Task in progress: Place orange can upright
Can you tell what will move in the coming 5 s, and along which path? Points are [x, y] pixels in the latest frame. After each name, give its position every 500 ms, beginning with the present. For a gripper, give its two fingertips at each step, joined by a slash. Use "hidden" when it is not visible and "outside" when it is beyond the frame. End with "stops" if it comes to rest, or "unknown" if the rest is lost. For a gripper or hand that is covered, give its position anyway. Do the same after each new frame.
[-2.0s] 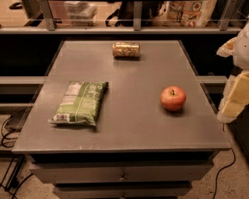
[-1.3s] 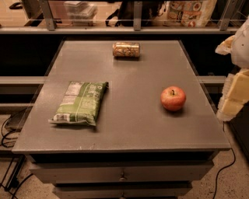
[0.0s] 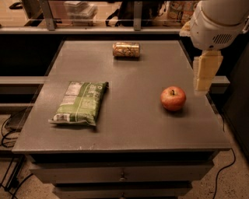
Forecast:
robot gripper: [200, 92]/[181, 33] [189, 88]/[172, 34] [178, 78]/[163, 29] [171, 69]/[157, 23] [167, 63]/[157, 18] [157, 66]/[145, 23] [144, 68]/[133, 26] [139, 69]/[128, 32] [135, 70]/[125, 36] [134, 71]/[125, 38] [133, 68]/[126, 41]

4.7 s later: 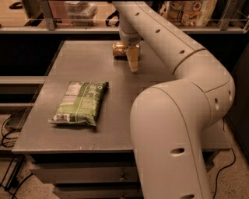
orange can: [126, 50] [128, 52] [130, 53] [130, 51] [134, 47] [137, 44] [140, 41] [143, 41] [147, 46] [146, 53] [146, 59]
robot gripper: [134, 71]/[124, 38] [132, 67]/[126, 43] [131, 63]/[128, 47] [131, 60]/[128, 45] [134, 56]/[130, 40] [136, 53]/[134, 38] [138, 50]/[137, 35] [140, 50]/[140, 34] [141, 54]/[143, 37] [140, 59]/[142, 44] [139, 65]/[143, 50]

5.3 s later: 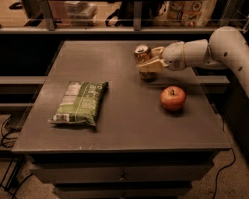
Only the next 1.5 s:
robot gripper: [139, 68]/[143, 53] [139, 68]/[145, 54] [139, 72]/[147, 53] [138, 76]/[149, 51]

